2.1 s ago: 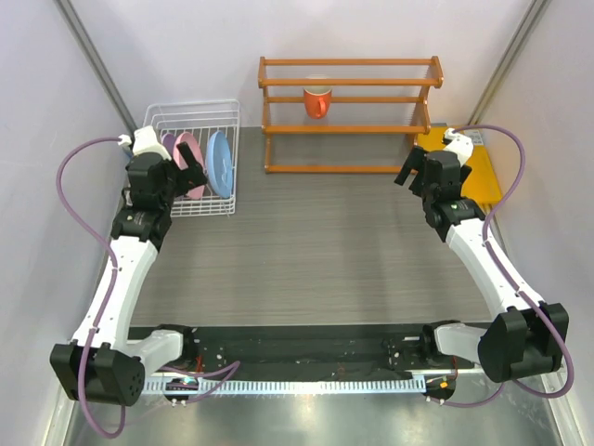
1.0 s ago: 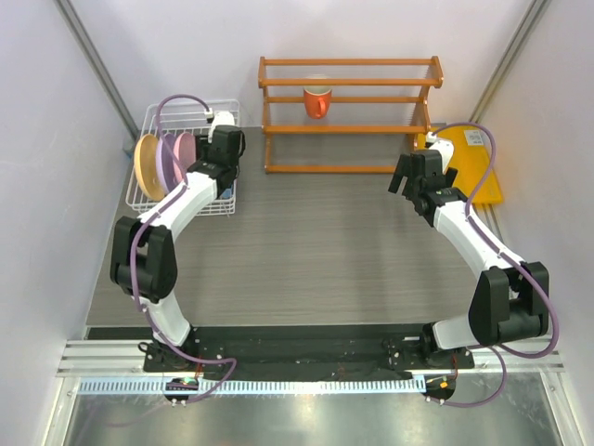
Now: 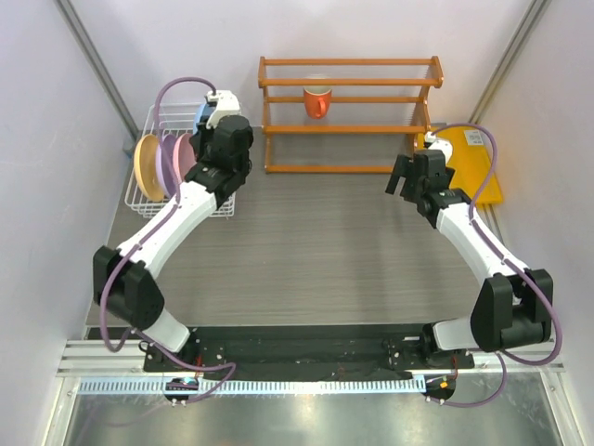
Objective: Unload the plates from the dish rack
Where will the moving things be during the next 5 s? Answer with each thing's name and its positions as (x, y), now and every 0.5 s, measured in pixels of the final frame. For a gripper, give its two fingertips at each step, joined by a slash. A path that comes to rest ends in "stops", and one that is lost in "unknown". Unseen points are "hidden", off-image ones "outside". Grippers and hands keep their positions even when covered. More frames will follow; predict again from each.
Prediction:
blue plate: (208, 136) (257, 164) (284, 179) (293, 189) (310, 204) (324, 220) (325, 226) stops
pink plate: (188, 165) (188, 165) (188, 165) (188, 165) (188, 165) (188, 165) (188, 165) (188, 165) (183, 164) (182, 152) (212, 144)
robot's left gripper: (194, 139)/(195, 139) (228, 161)/(228, 161) (254, 181)/(255, 181) (261, 191)/(262, 191) (223, 186)/(257, 182) (177, 180)/(209, 172) (166, 173)/(195, 167) (171, 166)/(183, 164) (173, 168)/(173, 168) (157, 151)/(157, 151) (179, 145)/(179, 145)
robot's right gripper: (393, 184)/(425, 193) (355, 169)/(379, 176) (316, 190)/(339, 194) (319, 196)/(319, 196) (346, 203)/(346, 203) (354, 227)/(359, 228) (356, 225)/(370, 227) (362, 222)/(377, 224) (365, 221)/(379, 223) (369, 219)/(384, 221) (363, 210)/(383, 213)

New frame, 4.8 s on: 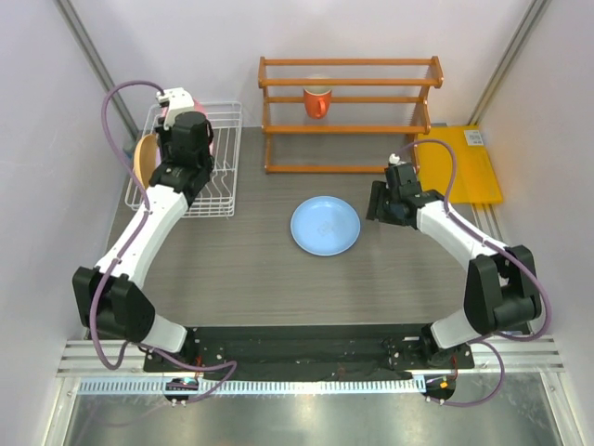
pink plate: (189, 133) (261, 167) (300, 187) (308, 191) (322, 206) (322, 218) (321, 225) stops
robot's left gripper: (161, 141)/(161, 141) (230, 170)/(230, 170) (270, 190)/(270, 190) (256, 193)/(273, 191) (201, 185)/(237, 178) (175, 186)/(212, 177) (153, 187)/(188, 175) (139, 177)/(171, 165) (150, 170)/(166, 164) (157, 170)/(157, 170) (158, 165)/(158, 165)
robot's right gripper: (368, 216)/(387, 219) (344, 196)/(363, 199) (327, 194)/(344, 197) (338, 199)/(339, 199) (354, 212)/(355, 212) (346, 223)/(353, 225) (356, 219)/(374, 223) (368, 210)/(389, 213) (374, 212)/(393, 215) stops

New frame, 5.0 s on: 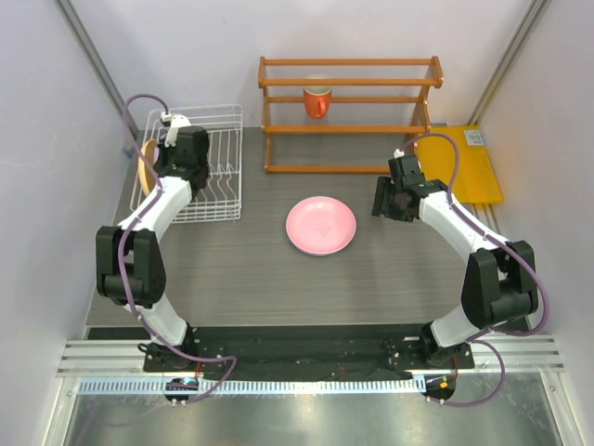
purple plate: hidden (173, 171) (173, 172) (181, 171) (184, 164) (184, 160) (233, 171) (289, 191) (299, 199) (309, 208) (318, 218)
yellow-orange plate: (152, 172) (158, 178) (159, 180) (164, 183) stops
white wire dish rack: (189, 164) (195, 170) (196, 172) (200, 172) stops
robot's left gripper: (157, 166)/(157, 166) (162, 163)/(162, 163) (160, 164)/(160, 164) (173, 166)/(174, 166) (175, 159)/(175, 159) (161, 155)/(162, 155) (215, 147)/(215, 147) (258, 189)/(258, 189) (273, 196)/(273, 196) (243, 196)/(272, 192) (193, 187)/(228, 179)
robot's right gripper: (376, 213)/(395, 217) (376, 211)/(396, 215) (376, 210)/(395, 214) (377, 213)/(396, 217) (378, 216)/(398, 220) (378, 214)/(398, 218) (363, 203)/(382, 207) (335, 198)/(354, 201) (333, 207)/(340, 208) (344, 213)/(345, 213) (356, 225)/(357, 225)

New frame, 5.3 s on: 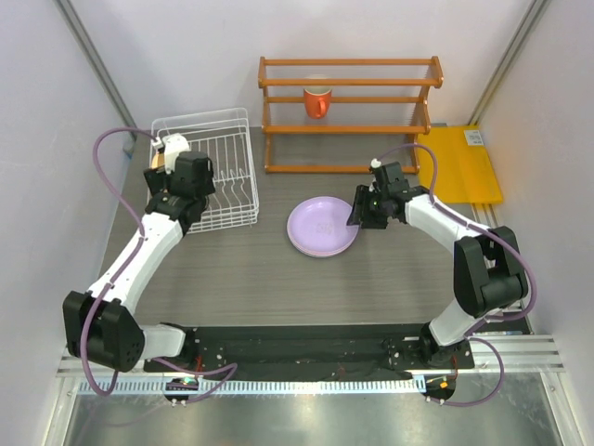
yellow-orange plate: (167, 183) (167, 183) (166, 182) (164, 182) (159, 179) (152, 174) (154, 163) (196, 158) (286, 193) (307, 200) (307, 202)
robot's left gripper: (163, 192)/(196, 181) (152, 193)/(183, 184) (152, 190)/(166, 186) (148, 191)/(157, 188) (149, 189)/(149, 189) (139, 182)/(139, 182) (135, 177)/(136, 177) (179, 157)/(179, 157) (254, 200)/(255, 200) (274, 205)/(275, 205) (268, 206)/(286, 203)
robot's right gripper: (348, 223)/(362, 226) (359, 213)/(378, 216) (364, 212)/(383, 215) (366, 212)/(385, 215) (367, 214)/(386, 217) (367, 214)/(385, 217) (367, 214)/(385, 217) (363, 205)/(381, 209) (341, 198)/(358, 201) (334, 207)/(344, 209) (338, 208)/(338, 208)

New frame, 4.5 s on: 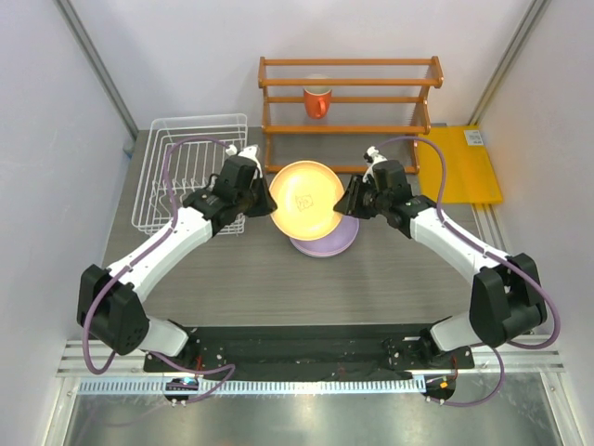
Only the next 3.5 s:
yellow-orange plate: (307, 201) (307, 203) (319, 212) (324, 220) stops
robot's left gripper: (275, 205)/(275, 205) (264, 204)/(287, 202) (223, 198)/(253, 193) (207, 202)/(241, 197) (205, 201)/(240, 196) (203, 195)/(239, 189) (194, 183)/(231, 177) (187, 184)/(225, 177)
robot's right gripper: (335, 208)/(342, 209) (340, 209)/(340, 209) (357, 219)/(357, 219) (352, 222)/(358, 224) (353, 216)/(377, 219) (394, 194)/(429, 200) (404, 204)/(439, 211) (408, 208)/(442, 217)

